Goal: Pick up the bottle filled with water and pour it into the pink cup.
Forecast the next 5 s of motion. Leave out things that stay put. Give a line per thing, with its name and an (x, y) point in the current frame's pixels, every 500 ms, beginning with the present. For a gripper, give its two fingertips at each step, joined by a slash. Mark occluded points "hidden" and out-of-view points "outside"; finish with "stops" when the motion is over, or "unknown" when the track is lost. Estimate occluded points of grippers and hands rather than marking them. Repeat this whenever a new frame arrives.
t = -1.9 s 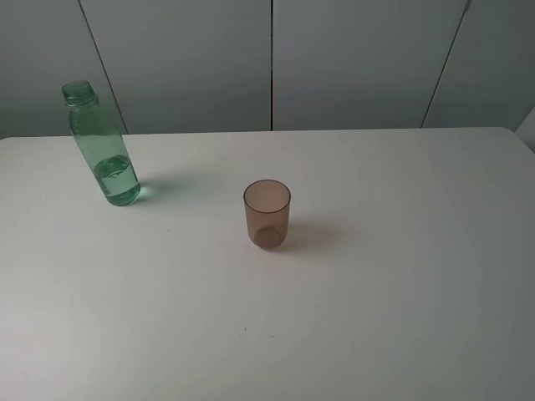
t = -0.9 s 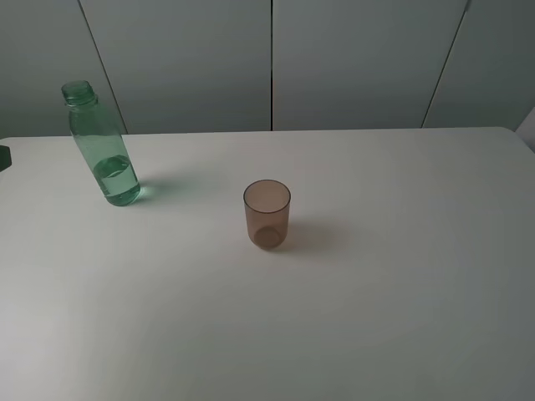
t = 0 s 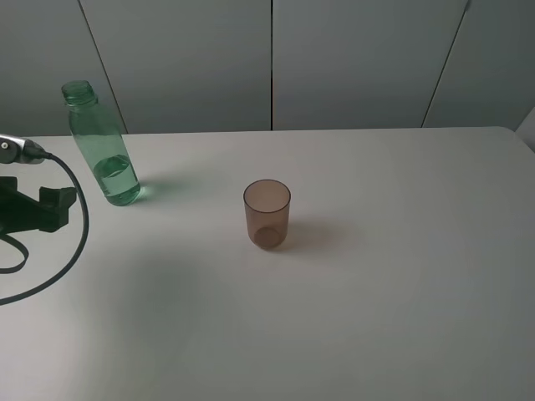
green transparent bottle: (102, 146) (102, 146) (102, 146) (102, 146) (102, 146) (102, 146) (102, 146) (103, 145) (103, 145) (115, 136) (140, 96)
black robot gripper: (74, 194)/(14, 181) (71, 178)/(15, 166) (81, 181)/(26, 166) (91, 170)/(39, 155) (107, 168)/(60, 151) (118, 168)/(73, 150) (126, 167)/(81, 150) (133, 166)/(90, 150) (140, 163)/(97, 150) (143, 157)/(107, 145) (167, 125)/(130, 109)

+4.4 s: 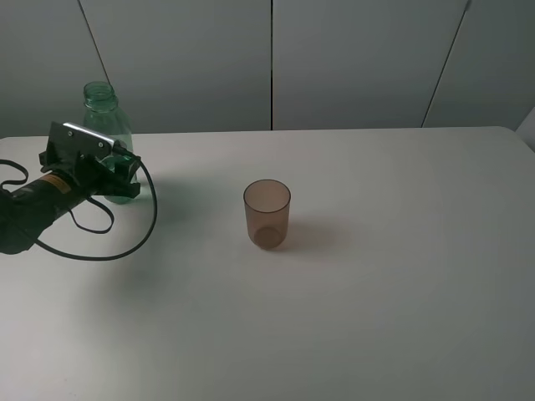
green transparent bottle: (110, 145) (135, 104) (170, 70) (213, 66) (245, 84) (252, 113) (251, 129) (249, 132) stops
black robot gripper: (138, 163)/(102, 152) (162, 131)/(126, 116) (191, 104)/(159, 79) (222, 100)/(200, 64) (249, 112)/(235, 70) (252, 133)/(253, 92) (245, 142)/(257, 104) (240, 141)/(259, 105) (238, 140)/(262, 107) (238, 139)/(264, 110) (239, 135)/(267, 109)

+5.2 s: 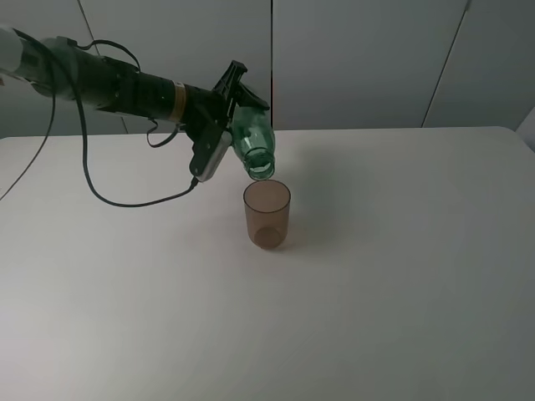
green transparent bottle: (252, 134) (255, 129) (256, 126) (256, 125) (256, 124) (258, 123) (261, 122) (262, 121) (265, 117) (269, 113) (273, 109)
black robot gripper: (239, 134)/(268, 108) (240, 124)/(272, 102) (241, 121)/(273, 100) (241, 120)/(274, 99) (241, 118)/(274, 99) (243, 115)/(278, 98) (246, 112)/(281, 98) (247, 109)/(283, 96) (249, 105)/(286, 92) (252, 100)/(289, 87) (255, 95)/(292, 81)

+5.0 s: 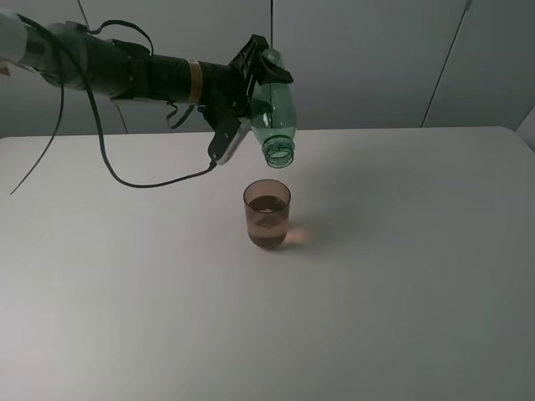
green transparent bottle: (273, 109) (247, 92) (176, 53) (113, 81) (85, 110) (86, 134) (94, 139) stops
black robot gripper: (255, 94)/(292, 80) (244, 110)/(244, 76) (201, 81)/(161, 70) (145, 101)/(104, 93) (118, 133)/(78, 124) (117, 153)/(80, 143) (125, 156)/(87, 146) (127, 158)/(87, 148) (130, 163)/(82, 148) (124, 169)/(73, 151) (108, 191)/(51, 170)

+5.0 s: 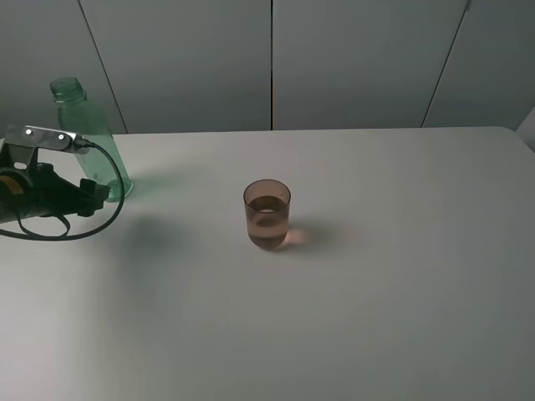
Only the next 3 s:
black robot gripper: (108, 191)/(51, 170) (34, 147)/(8, 133) outside outside outside outside outside

